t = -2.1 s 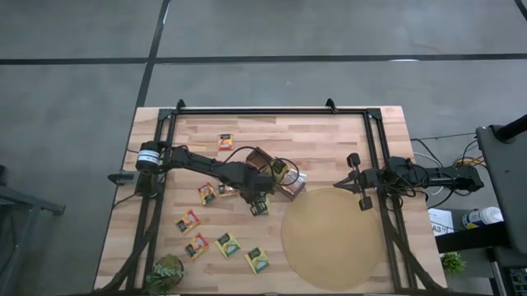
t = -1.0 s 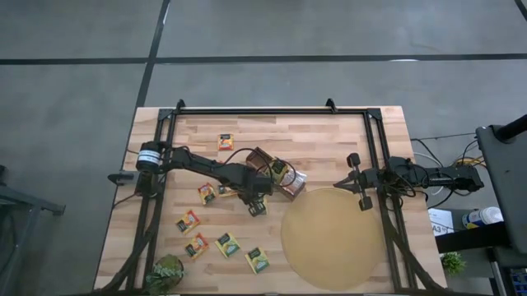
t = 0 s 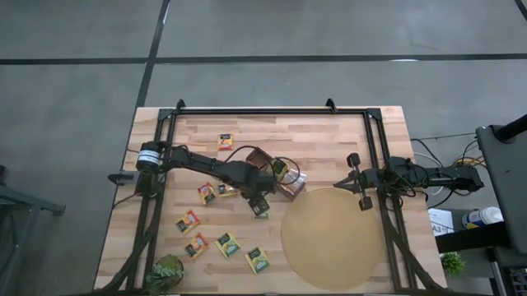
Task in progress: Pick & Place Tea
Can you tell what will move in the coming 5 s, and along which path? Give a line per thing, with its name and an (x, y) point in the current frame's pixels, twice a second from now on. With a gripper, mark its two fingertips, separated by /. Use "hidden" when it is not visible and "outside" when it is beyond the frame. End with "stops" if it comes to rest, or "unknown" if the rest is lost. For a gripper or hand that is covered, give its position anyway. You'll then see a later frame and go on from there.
green tea packet: (261, 208) hidden hidden (262, 206) (260, 199) (258, 194) hidden hidden hidden hidden hidden
robot's left gripper: (253, 193)/(257, 200) (256, 199)/(260, 207) (256, 201)/(258, 209) (257, 207)/(257, 207) (252, 197)/(252, 197) (251, 178)/(251, 178) (270, 160)/(270, 160) stops

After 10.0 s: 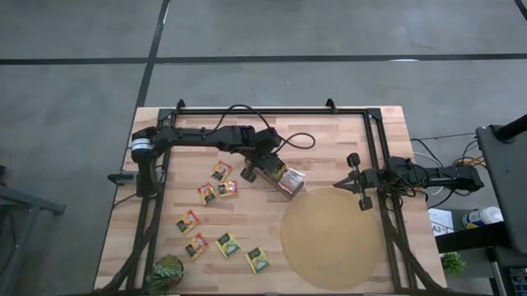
robot's left gripper: (270, 163)/(270, 163) (269, 166)/(269, 166) (268, 168)/(268, 168) (269, 167)/(269, 168) (271, 162)/(268, 169) (272, 158)/(268, 164) (266, 170)/(263, 176) (252, 191)/(252, 191) (242, 211)/(242, 211) (230, 228)/(230, 228) (234, 223)/(234, 223)

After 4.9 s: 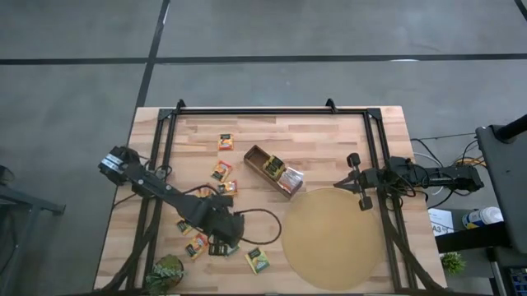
robot's left gripper: (231, 229)/(231, 229) (244, 197)/(244, 197) (258, 161)/(258, 161) (265, 141)/(265, 141) (276, 141)/(276, 141) (284, 148)/(284, 148) (276, 157)/(276, 157) (270, 162)/(270, 163) (270, 165)/(270, 165) (279, 159)/(279, 159) (276, 166)/(276, 166)

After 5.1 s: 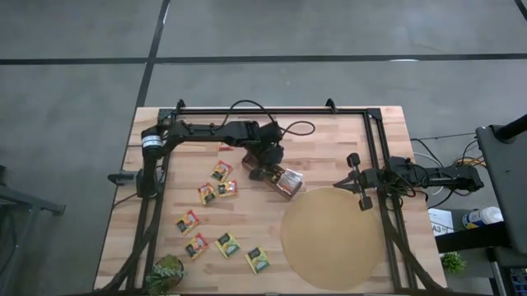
robot's left gripper: (274, 167)/(274, 167) (268, 169)/(268, 169) (267, 166)/(267, 166) (260, 181)/(260, 182) (245, 204)/(247, 214) (225, 223)/(225, 235) (224, 229)/(223, 241) (230, 233)/(230, 245) (232, 226)/(232, 238) (229, 227)/(229, 239) (229, 232)/(229, 244)

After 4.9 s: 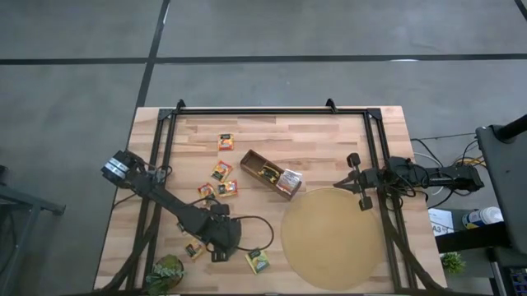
robot's left gripper: (230, 231)/(230, 243) (226, 230)/(226, 242) (229, 233)/(229, 242) (226, 234)/(226, 234) (226, 231)/(226, 231) (233, 225)/(233, 225) (239, 216)/(239, 216) (245, 201)/(245, 201) (252, 180)/(252, 180) (255, 160)/(255, 160) (258, 152)/(257, 152)

